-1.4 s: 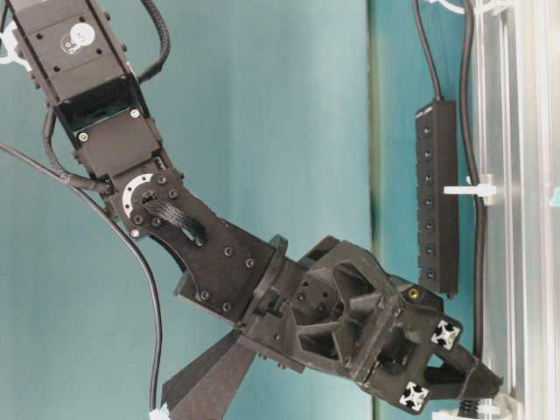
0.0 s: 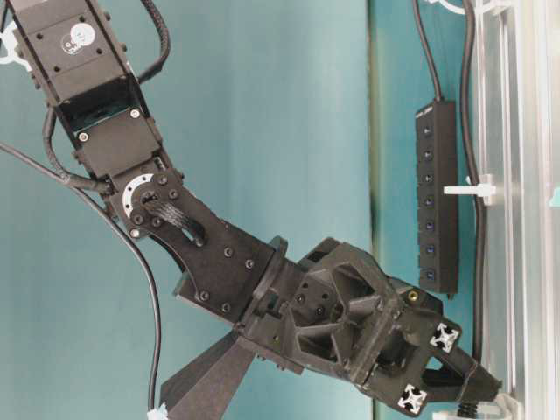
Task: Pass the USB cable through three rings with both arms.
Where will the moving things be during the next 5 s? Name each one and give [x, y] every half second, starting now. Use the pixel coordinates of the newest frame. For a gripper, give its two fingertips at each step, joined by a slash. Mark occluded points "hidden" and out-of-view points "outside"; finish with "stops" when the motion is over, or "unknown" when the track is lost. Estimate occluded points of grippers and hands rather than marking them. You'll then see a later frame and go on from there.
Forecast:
black robot gripper: [499, 389]/[493, 388] [499, 389]/[493, 388] [499, 389]/[493, 388] [516, 398]/[478, 378] [500, 362]/[443, 338] [454, 294]/[400, 281] [408, 225]/[358, 225] [388, 178]/[342, 183] [369, 131]/[327, 142] [351, 76]/[313, 95] [335, 55]/[302, 76]

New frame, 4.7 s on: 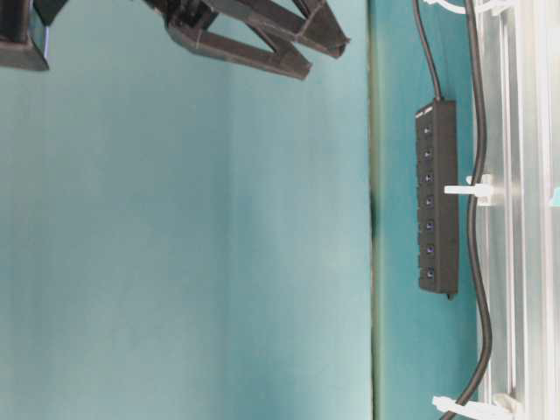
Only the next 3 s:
black robot gripper: [343, 49]/[307, 72] [329, 60]/[297, 80] [329, 60]/[297, 81] [325, 66]/[294, 85] [326, 76]/[295, 93] stops

